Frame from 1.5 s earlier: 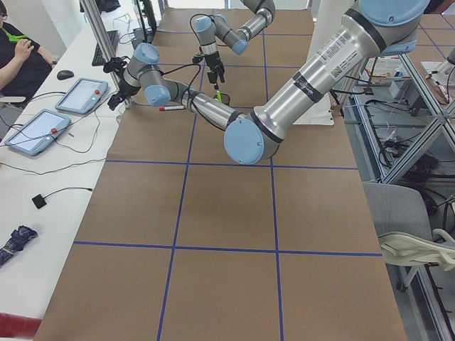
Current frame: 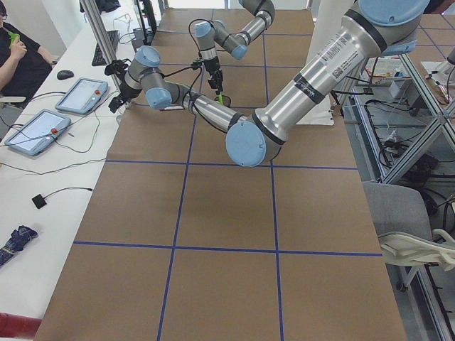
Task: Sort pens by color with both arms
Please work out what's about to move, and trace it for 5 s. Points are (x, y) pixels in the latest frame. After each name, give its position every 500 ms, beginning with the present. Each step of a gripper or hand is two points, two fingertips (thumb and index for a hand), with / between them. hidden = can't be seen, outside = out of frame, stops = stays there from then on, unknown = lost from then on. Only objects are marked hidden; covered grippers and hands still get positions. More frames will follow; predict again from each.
green marker pen: (222, 104) (222, 104) (222, 104) (222, 104) (222, 104) (223, 104) (223, 103) (224, 102) (218, 85) (197, 72) (182, 66)
hand on the left: (17, 38)/(21, 42) (20, 40)/(25, 44) (23, 42)/(28, 46) (26, 45)/(32, 49) (28, 47)/(35, 52) (28, 47)/(33, 51) (27, 47)/(33, 49) (26, 46)/(32, 46) (24, 46)/(32, 50) (27, 47)/(36, 51) (29, 47)/(39, 51)
robot's left gripper: (113, 111)/(127, 102) (113, 112)/(127, 102) (113, 111)/(127, 102) (113, 111)/(127, 101) (113, 111)/(127, 101) (113, 112)/(127, 102) (113, 112)/(127, 102) (113, 112)/(127, 103) (113, 113)/(127, 103) (113, 114)/(127, 104) (113, 122)/(127, 112)
robot's right gripper: (218, 95)/(221, 92) (215, 97)/(218, 94) (215, 97)/(218, 94) (215, 97)/(218, 94) (216, 98)/(219, 94) (218, 98)/(221, 95) (220, 97)/(221, 95) (220, 95)/(222, 93) (217, 76)/(218, 75) (200, 58)/(201, 58) (175, 60)/(176, 60)

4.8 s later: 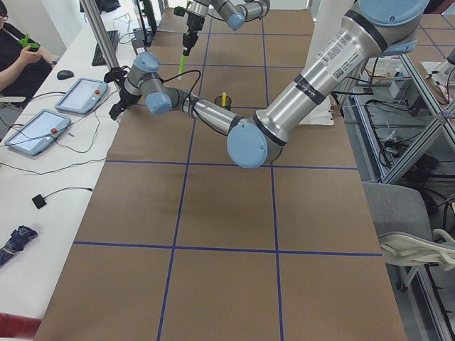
green marker pen: (182, 66) hidden hidden hidden hidden hidden hidden hidden hidden (169, 114) (169, 114)
hand on the left: (29, 47)/(38, 51) (30, 47)/(39, 52) (31, 48)/(39, 52) (31, 48)/(40, 53) (29, 50)/(37, 54) (26, 51)/(33, 55) (24, 53)/(32, 57) stops
robot's left gripper: (113, 118)/(127, 108) (114, 127)/(127, 116) (115, 131)/(128, 121) (115, 136)/(128, 125) (116, 139)/(128, 128) (116, 139)/(128, 129) (118, 140)/(130, 130) (131, 125)/(142, 114) (156, 101)/(167, 91) (180, 92)/(193, 84) (194, 87)/(209, 83)
robot's right gripper: (185, 56)/(187, 56) (166, 69)/(167, 68) (160, 81)/(161, 79) (162, 93)/(163, 91) (162, 98)/(163, 96) (164, 100)/(164, 98) (162, 100)/(164, 91) (154, 77)/(157, 70) (154, 55)/(158, 51) (159, 45)/(165, 42) (163, 45)/(170, 42)

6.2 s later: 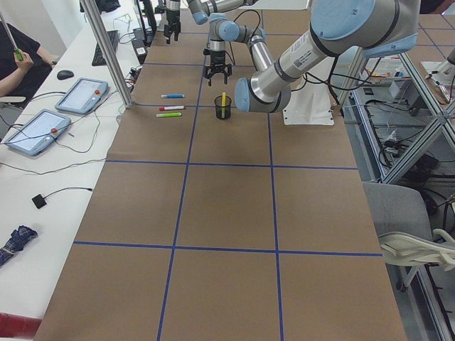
yellow marker pen: (223, 105) (223, 105) (223, 105) (223, 105) (224, 105) (225, 104) (226, 102) (226, 94) (226, 83) (209, 82) (189, 84)
robot's left gripper: (210, 86)/(225, 84) (217, 91)/(232, 90) (221, 94)/(233, 92) (221, 95)/(231, 94) (222, 97)/(230, 96) (224, 97)/(228, 97) (225, 96)/(228, 95) (225, 87)/(229, 87) (224, 75)/(227, 75) (217, 66)/(220, 65) (192, 70)/(195, 69)

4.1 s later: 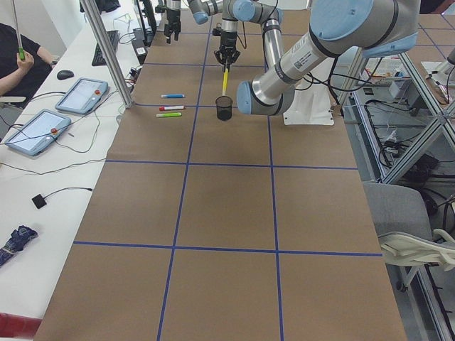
yellow marker pen: (225, 81) (205, 82) (185, 84) (164, 85) (153, 101) (150, 109) (152, 111) (155, 113) (158, 116) (161, 118) (164, 121)
hand on the left: (19, 55)/(27, 53) (18, 54)/(27, 53) (18, 54)/(26, 52) (17, 53)/(26, 52) (19, 51)/(28, 53) (21, 51)/(29, 56) (23, 53)/(31, 58) (25, 56)/(32, 61) (24, 59)/(32, 66) (24, 63)/(32, 70) (22, 63)/(31, 71)
hand on the right: (52, 65)/(57, 64) (52, 65)/(57, 64) (52, 65)/(57, 64) (52, 65)/(57, 64) (52, 65)/(57, 64) (48, 65)/(53, 66) (42, 65)/(46, 69) (35, 63)/(38, 70) (25, 56)/(28, 62) (16, 49)/(18, 55) (9, 43)/(11, 49)
robot's left gripper: (224, 73)/(227, 73) (212, 65)/(215, 65) (188, 71)/(191, 71) (169, 79)/(171, 78) (157, 96)/(158, 95) (156, 109)/(157, 107) (160, 108)/(160, 106) (160, 108)/(161, 106) (160, 108)/(164, 98) (154, 102)/(158, 90) (155, 98)/(161, 86)
robot's right gripper: (169, 44)/(176, 41) (168, 43)/(176, 40) (168, 42)/(175, 40) (168, 42)/(174, 39) (167, 41)/(174, 39) (168, 42)/(174, 39) (168, 41)/(174, 39) (167, 41)/(174, 39) (167, 38)/(173, 36) (169, 36)/(173, 32) (175, 32)/(179, 30)

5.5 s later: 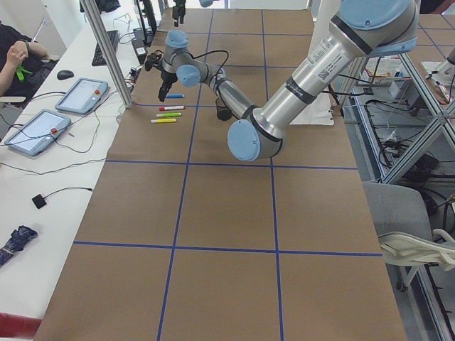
robot's left gripper: (162, 101)/(169, 89) (163, 111)/(167, 94) (152, 146)/(162, 130) (164, 174)/(170, 157) (171, 195)/(177, 177) (167, 239)/(176, 216) (165, 252)/(173, 228) (165, 244)/(173, 220) (180, 244)/(185, 219) (190, 246)/(194, 220) (192, 248)/(197, 222)
robot's right gripper: (177, 27)/(182, 25) (184, 17)/(186, 14) (196, 4)/outside (211, 4)/outside (224, 6)/outside (226, 5)/outside (222, 5)/outside (222, 7)/(223, 1) stops

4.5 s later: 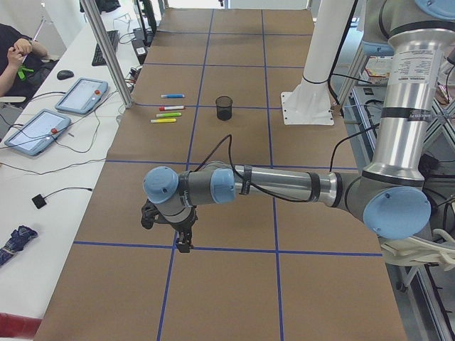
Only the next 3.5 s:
robot's left gripper: (190, 246)/(194, 220) (192, 248)/(197, 222) (191, 251)/(196, 226) (190, 251)/(195, 225) (188, 251)/(193, 226) (186, 256)/(192, 230) stops

